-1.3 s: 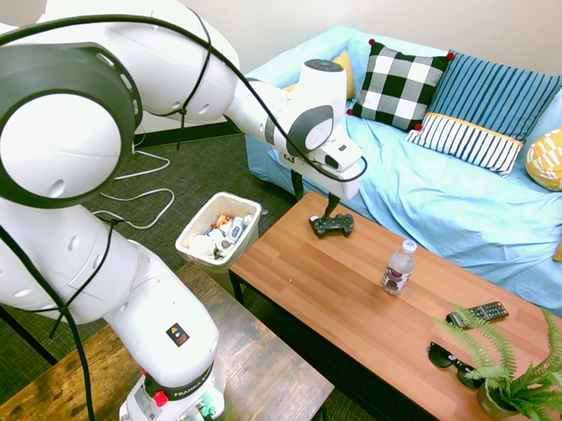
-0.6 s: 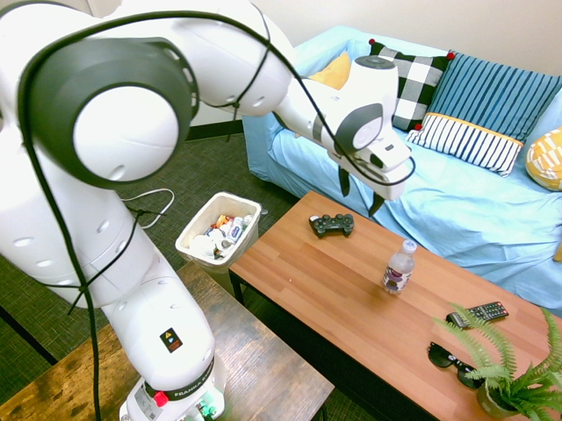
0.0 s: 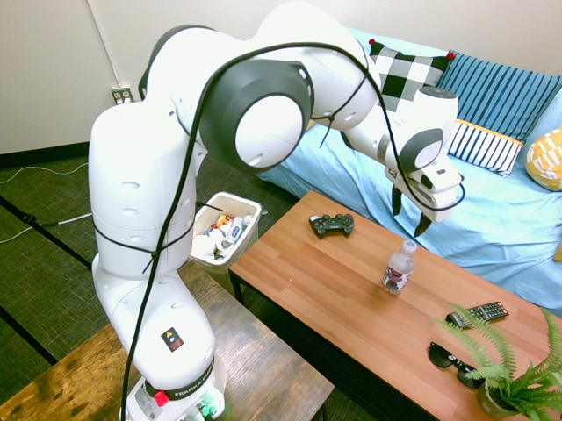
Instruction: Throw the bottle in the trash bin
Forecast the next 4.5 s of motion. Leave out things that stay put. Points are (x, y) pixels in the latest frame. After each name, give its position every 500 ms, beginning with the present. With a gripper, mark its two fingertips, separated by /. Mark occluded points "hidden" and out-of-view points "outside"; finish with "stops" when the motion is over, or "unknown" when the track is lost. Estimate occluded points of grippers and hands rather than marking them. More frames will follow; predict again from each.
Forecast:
clear plastic bottle with purple label: (399, 268) (399, 268) (399, 268) (399, 269) (400, 269) (385, 206) (323, 162) (261, 161) (222, 185) (224, 191)
robot gripper: (395, 216)/(415, 237) (398, 240)/(416, 261) (397, 242)/(415, 264) (399, 243)/(412, 261) (401, 246)/(409, 256) (380, 183)/(390, 192) (312, 137)/(322, 144) (246, 137)/(256, 143) (204, 167)/(213, 169) (207, 172)/(218, 175)

